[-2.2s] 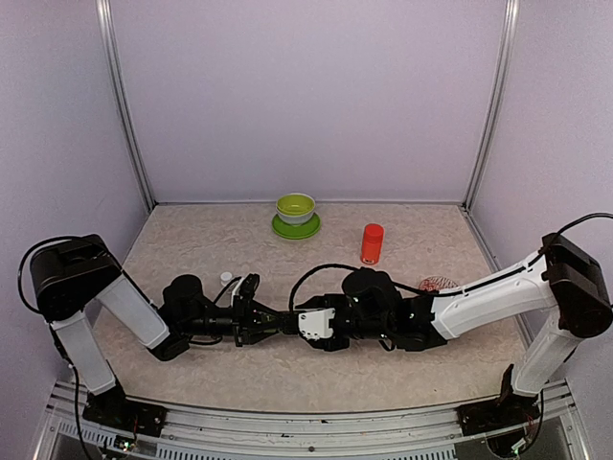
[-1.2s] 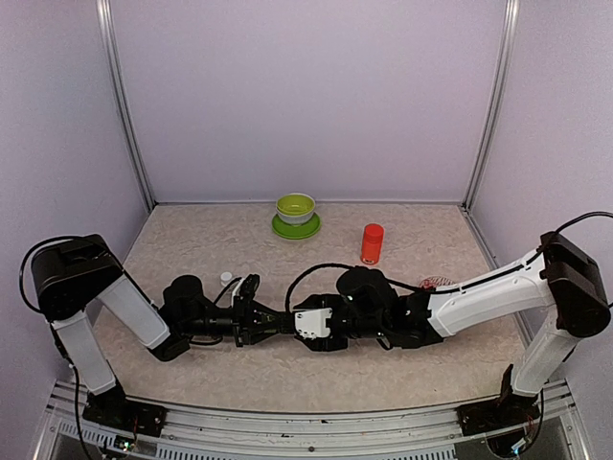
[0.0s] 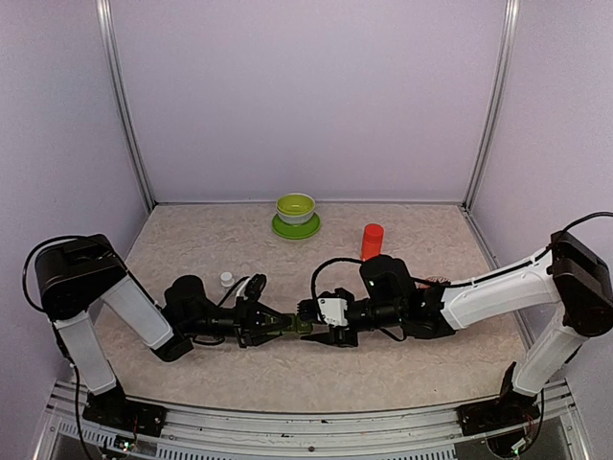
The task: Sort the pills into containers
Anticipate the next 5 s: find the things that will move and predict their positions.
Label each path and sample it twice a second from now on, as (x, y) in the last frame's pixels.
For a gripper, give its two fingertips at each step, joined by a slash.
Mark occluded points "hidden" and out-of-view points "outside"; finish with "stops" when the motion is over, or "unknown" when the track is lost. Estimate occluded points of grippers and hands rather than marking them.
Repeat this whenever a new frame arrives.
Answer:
robot's right gripper: (302, 339)/(301, 313) (304, 337)/(303, 314) (305, 335)/(304, 315) (306, 335)/(305, 315) (305, 339)/(304, 312) (306, 334)/(307, 303) (306, 323)/(311, 291) (307, 308)/(316, 277) (306, 309)/(315, 279) (306, 315)/(314, 286) (308, 313)/(319, 279)

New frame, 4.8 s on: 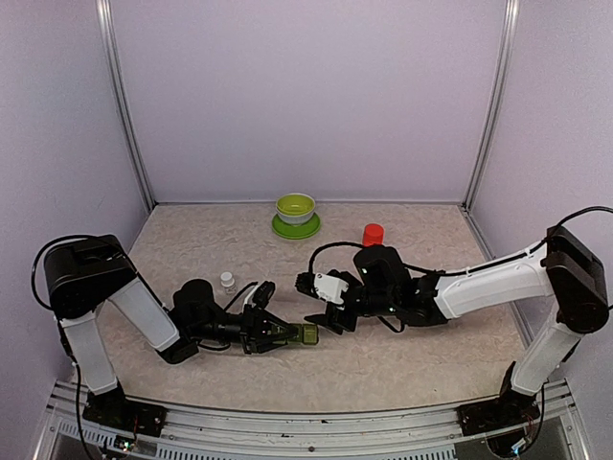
green pill organizer: (301, 333) (306, 329) (310, 324) (308, 324) (306, 324) (297, 320) stops
robot's left gripper: (296, 337)/(297, 333) (299, 330)/(300, 325) (306, 329)/(308, 324) (305, 331)/(309, 326) (299, 328)/(310, 320) (282, 314)/(296, 306) (278, 305)/(295, 296) (268, 289)/(288, 282) (251, 280)/(277, 276) (240, 303)/(267, 302) (245, 312)/(272, 311)
robot's right gripper: (307, 318)/(314, 288) (315, 289)/(337, 250) (340, 295)/(366, 259) (344, 297)/(372, 261) (345, 295)/(372, 260) (346, 294)/(374, 259) (349, 292)/(378, 259) (355, 282)/(386, 254) (361, 247)/(394, 231) (354, 230)/(383, 219) (363, 245)/(383, 237)

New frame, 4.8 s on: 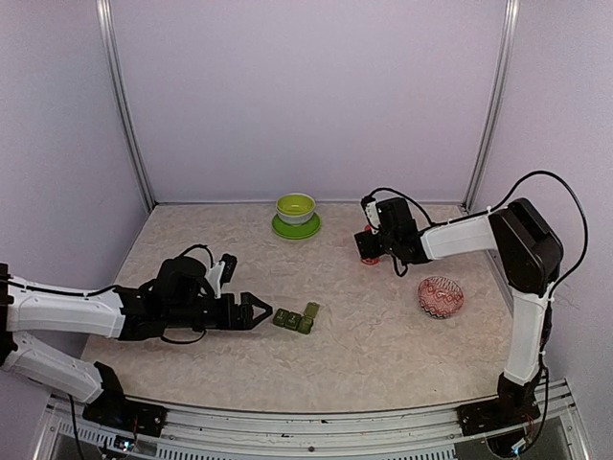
red pill bottle: (372, 245) (370, 247) (368, 251) (366, 298) (359, 328) (354, 331) (351, 331) (351, 330) (352, 330) stops
red bottle cap: (374, 231) (372, 232) (374, 235) (373, 282) (362, 313) (356, 316) (353, 315) (353, 315) stops
robot's left gripper: (243, 312)/(271, 310) (247, 313)/(274, 311) (241, 303)/(268, 301) (232, 301)/(259, 303) (235, 295)/(263, 298) (252, 285)/(282, 292) (292, 271)/(321, 285) (327, 294)/(352, 320) (342, 302)/(362, 326) (348, 310)/(361, 327) (350, 311)/(362, 327)
robot's right gripper: (360, 241)/(385, 231) (362, 246)/(379, 238) (360, 250)/(377, 241) (363, 306)/(377, 290) (351, 335)/(363, 316) (345, 336)/(358, 315) (348, 334)/(371, 301) (389, 317)/(424, 300) (400, 314)/(436, 302) (401, 315)/(437, 303) (390, 324)/(422, 304)

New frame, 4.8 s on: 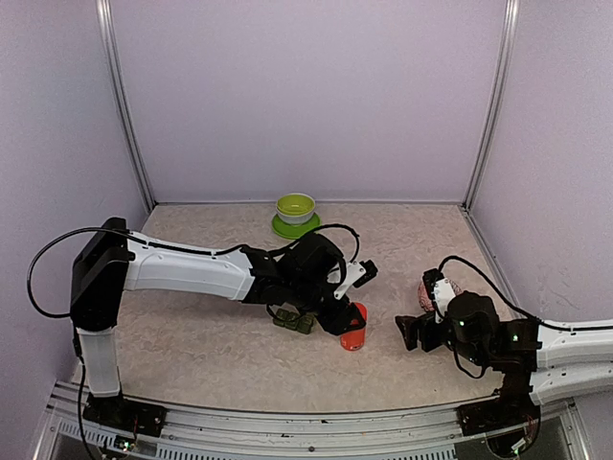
red pill bottle: (353, 329) (359, 327) (365, 325) (369, 318) (370, 312) (368, 313) (364, 322) (359, 331) (359, 330) (364, 323) (368, 316)
red bottle cap: (354, 312) (353, 307) (352, 302) (353, 297) (353, 292) (349, 295) (344, 306) (338, 316) (338, 315) (341, 307) (345, 300)
robot's left gripper: (350, 310)/(363, 326) (351, 301)/(361, 318) (354, 299)/(357, 318) (356, 291)/(359, 311) (356, 288)/(360, 307) (354, 289)/(359, 308) (343, 292)/(336, 342) (343, 307)/(333, 348) (342, 306)/(336, 339) (343, 302)/(343, 327) (342, 293)/(354, 302)
robot's right gripper: (397, 318)/(433, 303) (382, 339)/(403, 307) (377, 357)/(383, 312) (365, 343)/(368, 302) (363, 333)/(364, 303) (361, 331)/(362, 306) (362, 345)/(359, 319) (361, 352)/(353, 328) (358, 356)/(350, 333) (357, 347)/(355, 323) (360, 331)/(366, 305)

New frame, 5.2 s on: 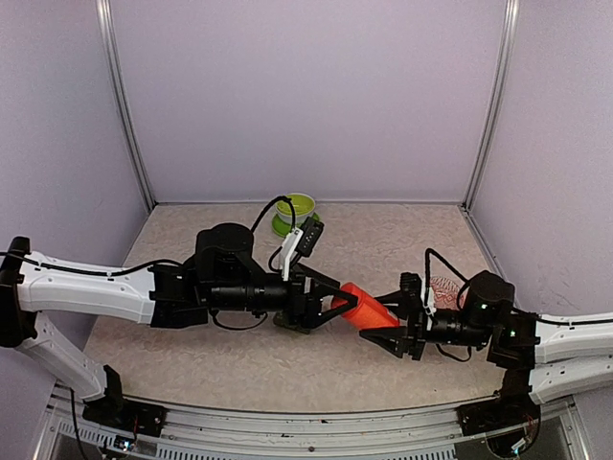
red pill bottle: (369, 313) (369, 321) (352, 320) (358, 316) (370, 311) (361, 316) (350, 323) (352, 322) (355, 321) (359, 320) (361, 315)
red bottle cap: (346, 298) (348, 305) (331, 303) (339, 297) (353, 290) (342, 298) (330, 306) (332, 304) (334, 302) (336, 302) (338, 299)
robot's left gripper: (339, 287)/(356, 300) (330, 271)/(336, 309) (351, 285)/(345, 328) (350, 287)/(345, 328) (348, 290)/(345, 329) (341, 285)/(340, 323) (345, 291)/(340, 327) (342, 288)/(341, 318) (339, 289)/(340, 306) (341, 292)/(346, 303) (337, 290)/(348, 294)
robot's right gripper: (361, 331)/(367, 305) (364, 341)/(363, 316) (348, 339)/(346, 316) (357, 332)/(358, 309) (365, 327)/(366, 303) (352, 349)/(351, 326) (344, 344)/(345, 321) (350, 333)/(351, 310) (348, 336)/(350, 314) (352, 336)/(356, 312) (351, 331)/(359, 307)

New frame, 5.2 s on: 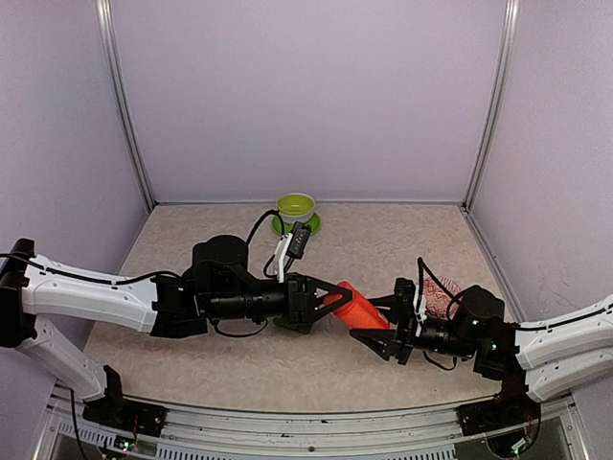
red pill bottle: (361, 313) (359, 317) (351, 321) (343, 324) (347, 321) (350, 317) (352, 319) (353, 322) (355, 326) (357, 325) (360, 323)
red bottle cap: (339, 297) (337, 302) (329, 304) (322, 306) (326, 302) (331, 297) (323, 293) (310, 288) (296, 283) (274, 294) (251, 304)
robot's left gripper: (337, 290)/(348, 293) (328, 277)/(351, 282) (335, 284)/(348, 304) (337, 288)/(346, 310) (335, 287)/(345, 309) (332, 290)/(340, 305) (331, 292)/(339, 302) (311, 273)/(322, 278) (290, 281)/(304, 285) (242, 295)/(259, 298) (228, 306)/(246, 308)
robot's right gripper: (352, 330)/(360, 305) (351, 335)/(358, 310) (341, 344)/(344, 320) (336, 339)/(340, 316) (339, 332)/(345, 310) (344, 331)/(350, 308) (344, 335)/(350, 312) (346, 339)/(352, 316) (347, 343)/(353, 319) stops

